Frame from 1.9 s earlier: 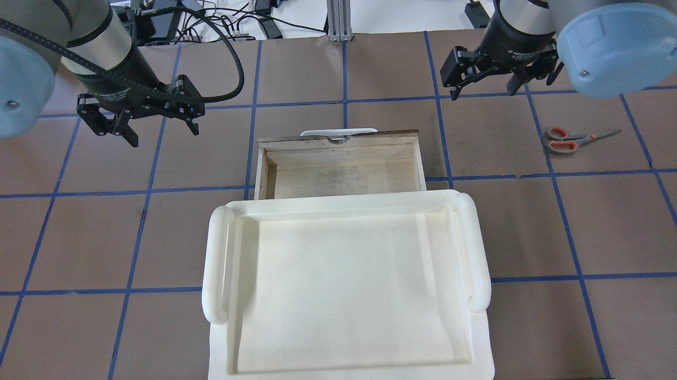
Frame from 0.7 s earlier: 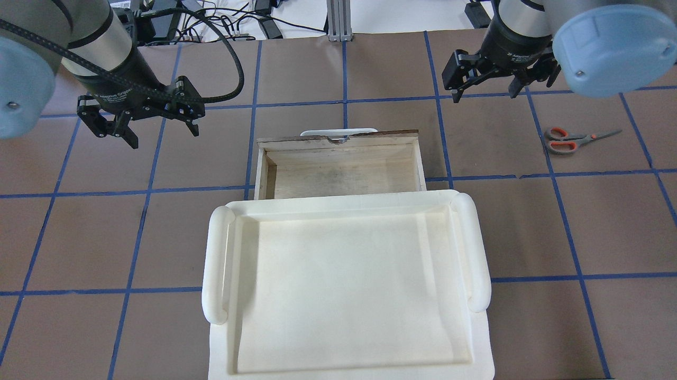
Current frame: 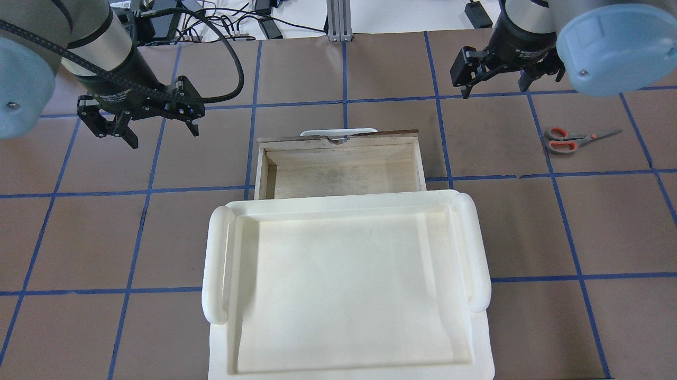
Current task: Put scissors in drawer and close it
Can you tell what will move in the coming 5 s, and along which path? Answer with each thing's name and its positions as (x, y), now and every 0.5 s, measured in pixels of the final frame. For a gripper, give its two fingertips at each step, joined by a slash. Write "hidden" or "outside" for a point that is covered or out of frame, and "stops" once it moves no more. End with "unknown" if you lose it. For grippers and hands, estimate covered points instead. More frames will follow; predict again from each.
robot's right gripper: (464, 95)/(517, 89) (466, 93)/(518, 87) (462, 92)/(513, 86) (500, 88)/(546, 72) (554, 98)/(582, 69) (580, 110)/(587, 77) (595, 121)/(588, 88) (600, 123)/(584, 92) (595, 133)/(578, 104) (591, 136)/(574, 107) (586, 144)/(569, 116)

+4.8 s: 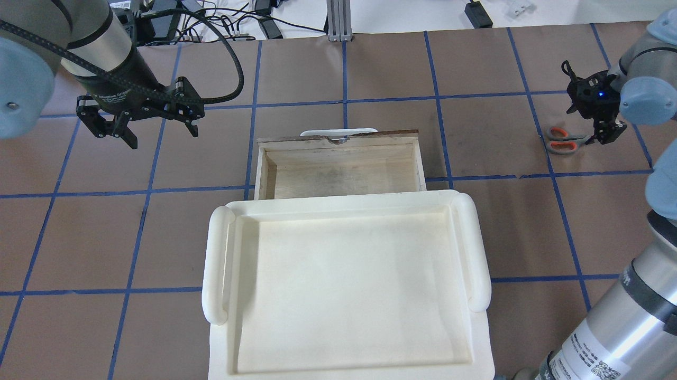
orange and grey scissors: (579, 139) (579, 139) (579, 139) (577, 134) (570, 117) (546, 100) (481, 99) (426, 107) (378, 129) (348, 148) (338, 161)
robot's right gripper: (588, 141)/(571, 112) (588, 145)/(570, 117) (588, 144)/(573, 120) (583, 136)/(577, 127) (587, 124)/(581, 115) (563, 102)/(555, 92) (500, 98)/(493, 87) (433, 115)/(428, 103) (384, 138)/(381, 124) (359, 160)/(355, 146) (350, 172)/(347, 159)

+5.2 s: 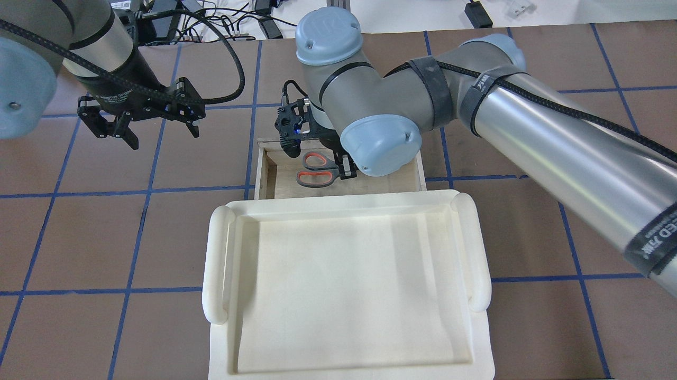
robot's left gripper: (139, 144)/(194, 133) (139, 144)/(194, 133) (138, 144)/(194, 133) (138, 144)/(194, 133) (140, 144)/(195, 133) (145, 144)/(200, 131) (172, 122)/(222, 110) (225, 94)/(271, 88) (260, 97)/(301, 96) (286, 101)/(325, 102) (301, 120)/(339, 121)
robot's right gripper: (348, 176)/(345, 163) (345, 181)/(342, 163) (345, 175)/(349, 136) (384, 127)/(413, 95) (419, 102)/(466, 93) (467, 75)/(518, 73) (477, 67)/(529, 66) (475, 68)/(528, 67) (474, 69)/(527, 68) (467, 76)/(520, 74) (459, 82)/(512, 77)

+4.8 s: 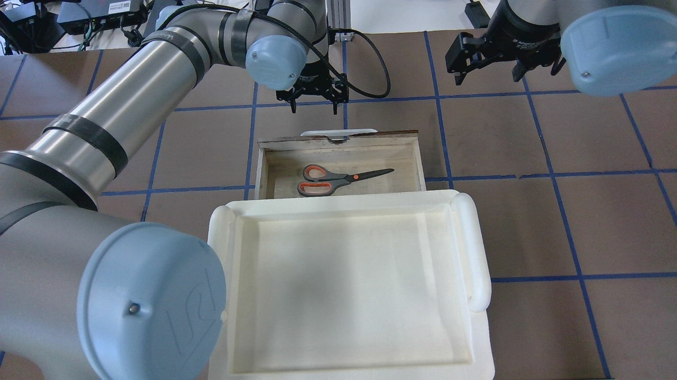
orange and grey scissors: (338, 179) (338, 179) (338, 182) (338, 186) (337, 191) (337, 198) hidden hidden hidden hidden hidden
wooden drawer with white handle: (340, 171) (340, 171) (340, 173) (338, 177) (337, 183) (337, 190) (336, 201) (336, 214) (337, 227) (337, 237) hidden
robot's left gripper: (297, 112)/(335, 113) (302, 128)/(340, 130) (300, 134)/(338, 137) (296, 139)/(335, 142) (294, 137)/(334, 140) (291, 144)/(332, 147) (285, 154)/(327, 158) (281, 166)/(324, 169) (277, 180)/(321, 184) (275, 187)/(320, 191) (274, 197)/(319, 200)
robot's right gripper: (459, 80)/(512, 77) (461, 84)/(513, 76) (464, 84)/(517, 76) (466, 84)/(518, 76) (467, 84)/(520, 76) (469, 84)/(522, 76) (467, 101)/(520, 94) stops

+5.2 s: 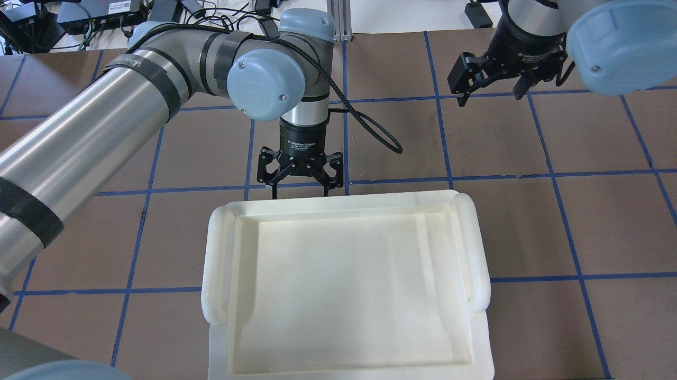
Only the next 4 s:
robot's left gripper: (275, 199)/(321, 202) (276, 203)/(322, 205) (269, 189)/(316, 192) (234, 137)/(285, 137) (171, 122)/(230, 118) (131, 140)/(194, 129) (124, 137)/(185, 125) (128, 133)/(187, 126) (121, 132)/(181, 126)

